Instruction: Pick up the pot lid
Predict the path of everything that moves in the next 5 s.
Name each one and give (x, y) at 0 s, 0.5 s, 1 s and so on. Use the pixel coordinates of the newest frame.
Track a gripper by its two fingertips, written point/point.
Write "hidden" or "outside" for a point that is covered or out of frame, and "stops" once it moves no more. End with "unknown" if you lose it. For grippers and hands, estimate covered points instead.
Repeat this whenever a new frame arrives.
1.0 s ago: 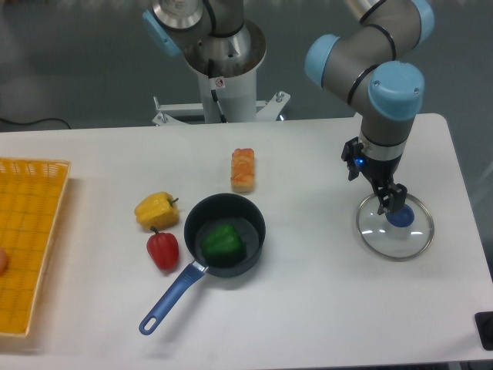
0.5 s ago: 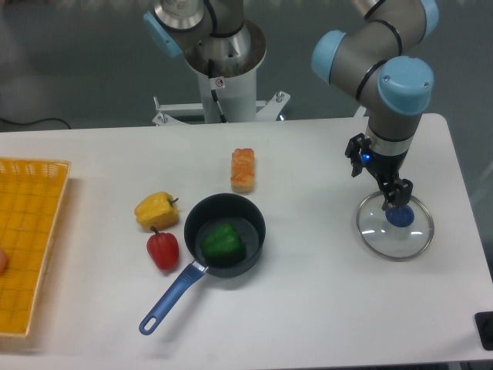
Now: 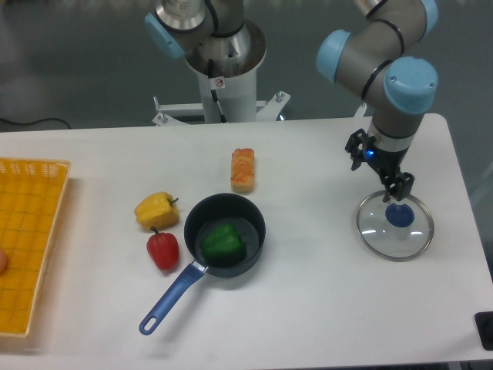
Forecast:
gripper: (382, 200)/(352, 172) (409, 186)/(376, 162) (429, 199)/(395, 175) (425, 219)/(393, 192) (417, 222)/(391, 191) (417, 223)/(392, 192) (415, 229)/(391, 198) (411, 235)/(387, 204) (409, 234)/(385, 204) (407, 234)/(386, 206) (406, 232)/(387, 209)

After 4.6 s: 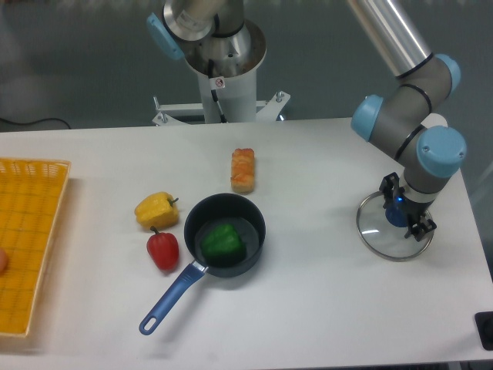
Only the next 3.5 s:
glass pot lid with blue knob: (395, 226) (397, 226) (398, 226) (395, 223) (386, 208) (377, 188) (376, 179) (377, 177)
gripper: (408, 234)/(386, 207) (407, 230)/(389, 208) (406, 229)/(389, 209) (405, 227)/(388, 208) (391, 212)/(374, 192) (382, 191)/(366, 170) (382, 181)/(365, 160) (382, 179)/(365, 158)

